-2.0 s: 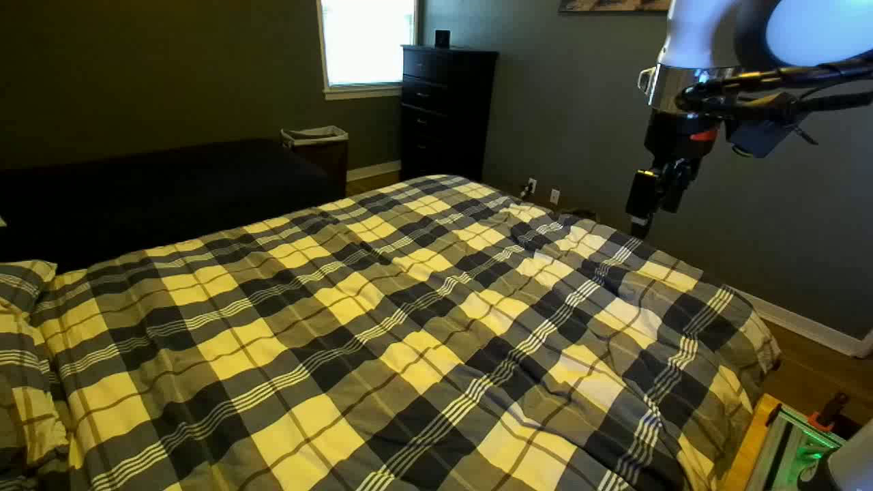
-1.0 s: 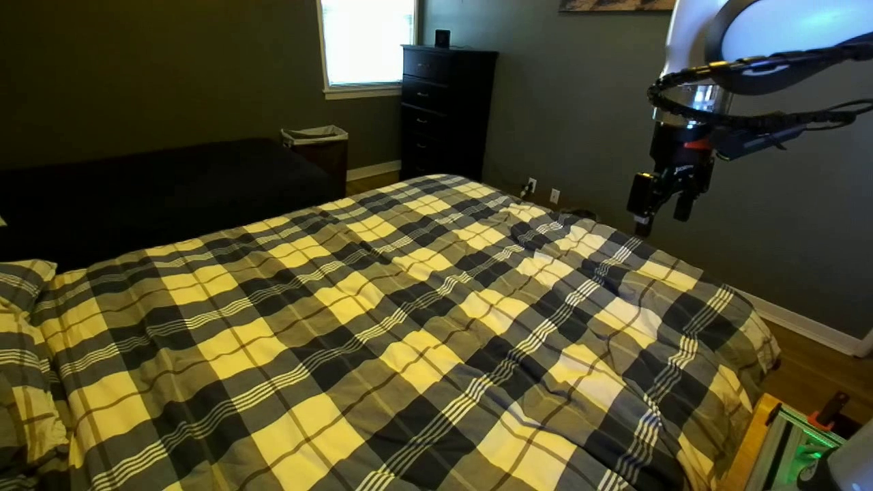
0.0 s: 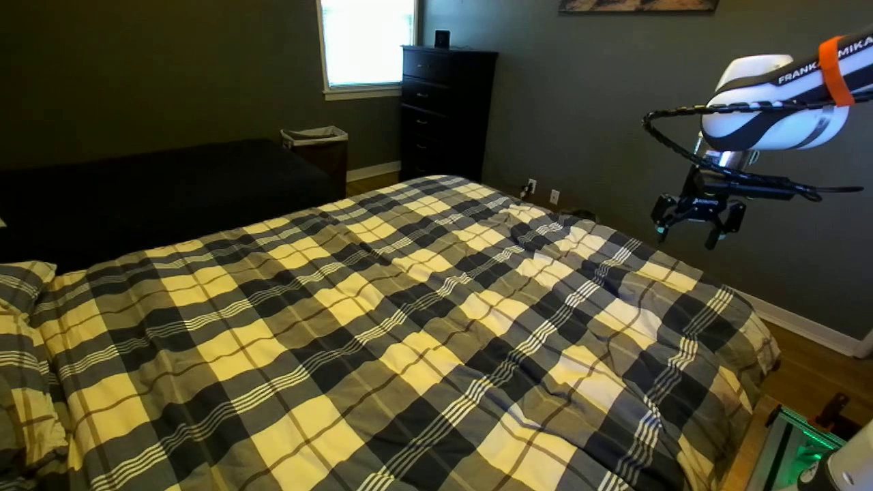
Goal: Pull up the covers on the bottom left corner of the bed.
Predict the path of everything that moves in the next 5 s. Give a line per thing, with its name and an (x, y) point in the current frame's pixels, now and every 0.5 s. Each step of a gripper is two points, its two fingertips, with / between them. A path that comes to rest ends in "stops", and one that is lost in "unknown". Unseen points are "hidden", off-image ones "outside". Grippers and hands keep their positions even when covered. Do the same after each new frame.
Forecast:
gripper: (709, 248)/(663, 243) (732, 267)/(685, 259) (734, 266)/(687, 256) (738, 268)/(695, 255) (741, 282)/(701, 269) (739, 280)/(699, 266) (732, 279)/(695, 267) (732, 299)/(697, 287) (729, 302)/(695, 290) (716, 306)/(699, 300) (705, 306)/(705, 306)

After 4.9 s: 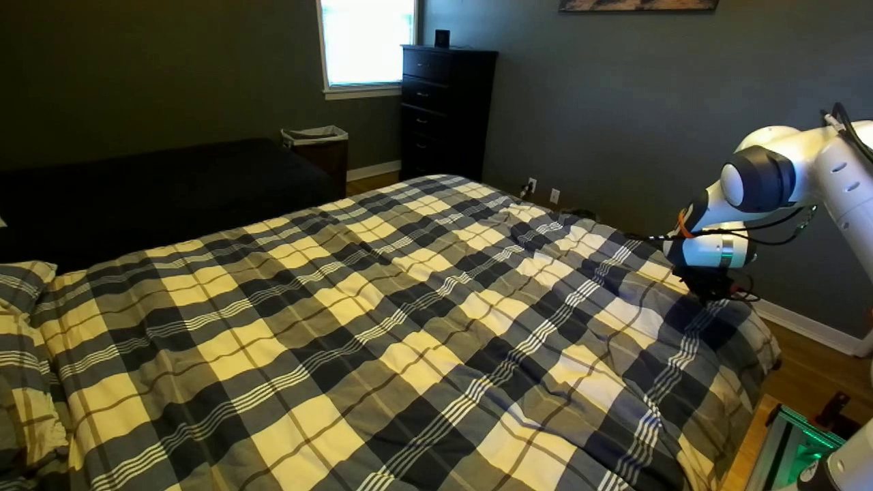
plaid comforter: (406, 348) (406, 348) (407, 348) (408, 348) (402, 348) (396, 349) (392, 349) stops
gripper: (705, 306)/(704, 305) (708, 301)/(708, 301) (690, 289)/(690, 289) (659, 265)/(659, 265) (622, 247)/(622, 247) (591, 240)/(590, 240) (578, 240)/(578, 240) (575, 242)/(575, 242) (574, 244)/(569, 242) (597, 234)/(581, 232) (629, 227)/(609, 233)

